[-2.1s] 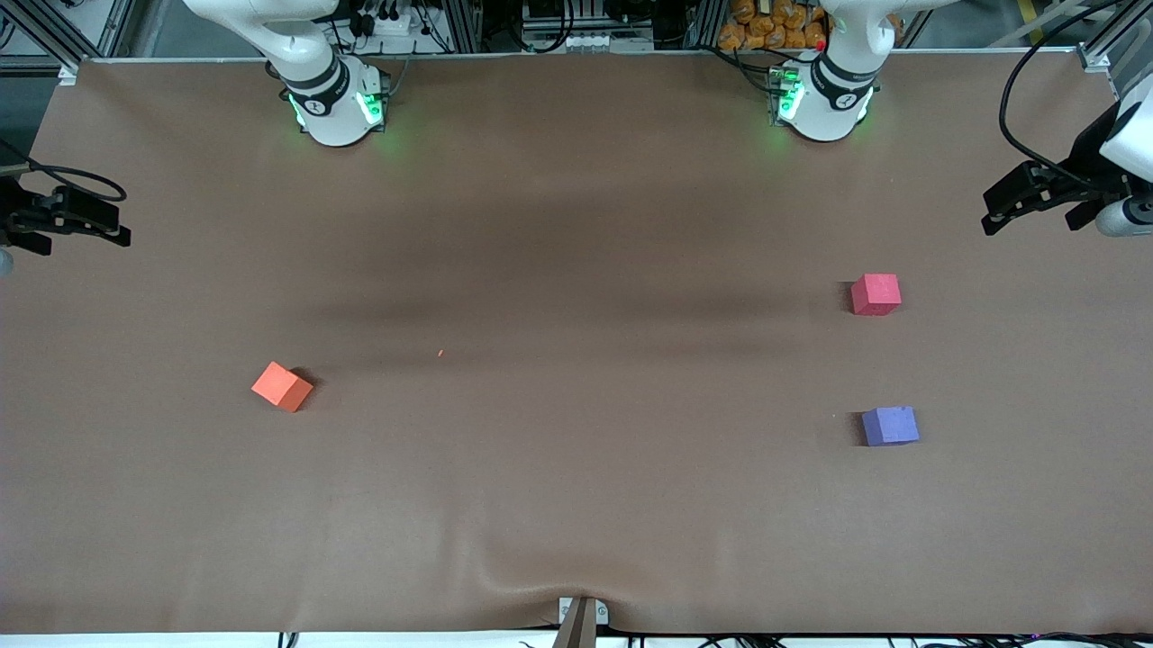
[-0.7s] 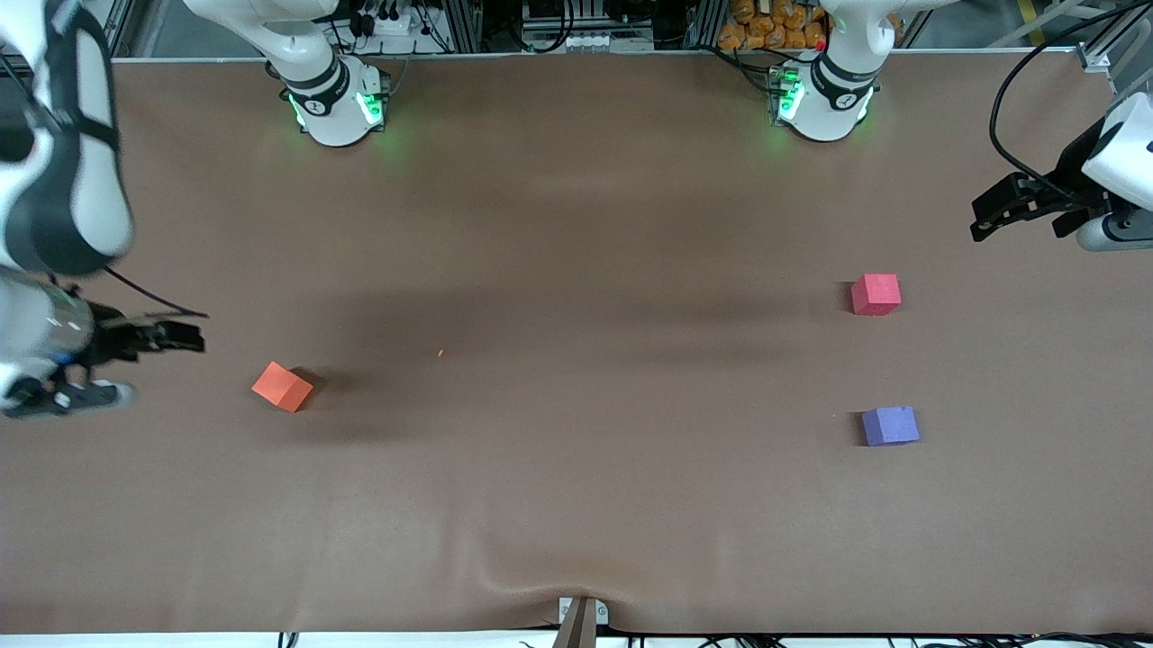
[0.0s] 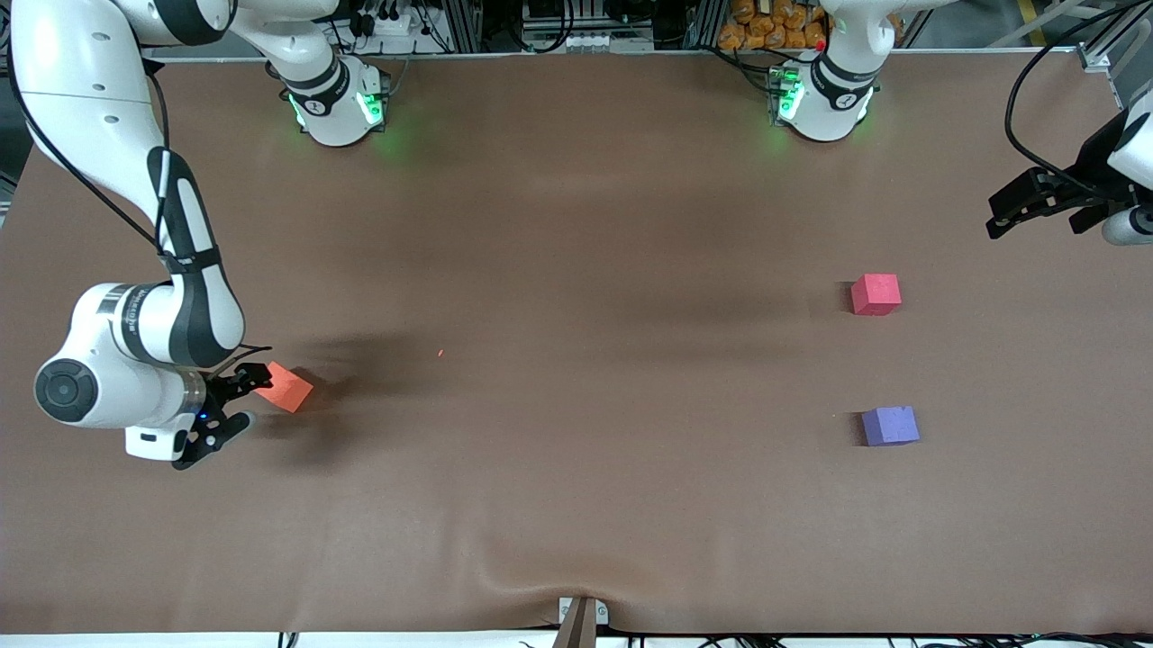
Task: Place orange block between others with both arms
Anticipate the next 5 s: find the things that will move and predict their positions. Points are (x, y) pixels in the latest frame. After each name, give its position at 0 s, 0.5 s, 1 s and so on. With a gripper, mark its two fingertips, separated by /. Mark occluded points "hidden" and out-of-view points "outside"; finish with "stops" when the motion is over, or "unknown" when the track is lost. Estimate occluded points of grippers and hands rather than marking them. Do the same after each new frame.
orange block: (283, 387) (283, 387) (283, 387) (283, 387) (292, 401) (371, 397) (478, 364) (522, 348) (566, 332) (581, 328) (581, 328)
robot's left gripper: (993, 233)/(1070, 227) (993, 232)/(1071, 228) (991, 231)/(1068, 228) (990, 231)/(1067, 228) (994, 229)/(1071, 226) (994, 228)/(1072, 225) (983, 229)/(1058, 227) (966, 246)/(1038, 244) (933, 258)/(1000, 259) (886, 258)/(953, 256) (800, 274)/(863, 275)
robot's right gripper: (225, 413)/(267, 383) (250, 402)/(287, 370) (259, 401)/(295, 368) (267, 400)/(301, 367) (273, 405)/(294, 384) (350, 407)/(376, 390) (495, 346)/(524, 340) (556, 319)/(582, 315) (571, 321)/(596, 318) (562, 322)/(608, 319) (498, 309)/(551, 306)

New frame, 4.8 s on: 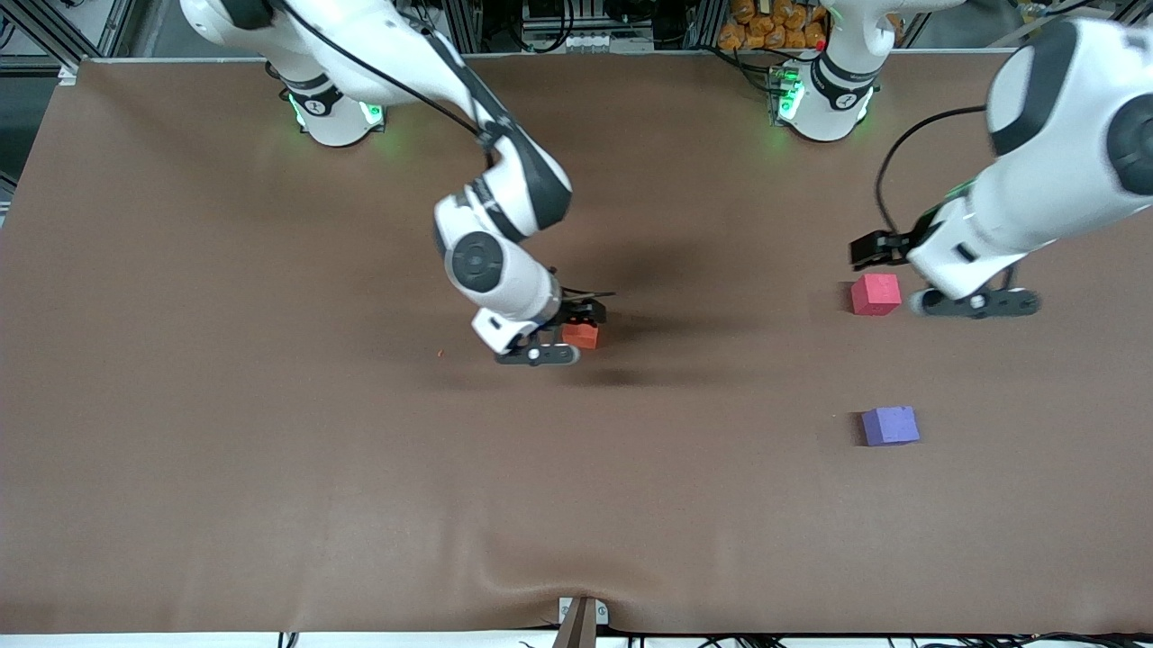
orange block: (580, 329) (581, 327) (582, 326) (582, 326) (583, 326) (619, 342) (655, 358) (735, 357) (817, 356) (883, 354) (883, 354)
robot's left gripper: (857, 265)/(922, 265) (710, 285)/(771, 283) (602, 311)/(656, 314) (563, 314)/(613, 321) (558, 315)/(604, 323) (558, 319)/(593, 322) (624, 355)/(653, 353) (846, 370)/(876, 370) (880, 358)/(906, 359) (876, 351)/(901, 352) (885, 372)/(936, 371)
robot's right gripper: (548, 324)/(596, 322) (396, 268)/(456, 265) (129, 241)/(199, 239) (51, 236)/(123, 228) (51, 236)/(123, 227) (43, 239)/(117, 233) (52, 244)/(125, 237) (52, 250)/(125, 243) (58, 252)/(130, 244) (47, 249)/(118, 243) (49, 250)/(120, 243)

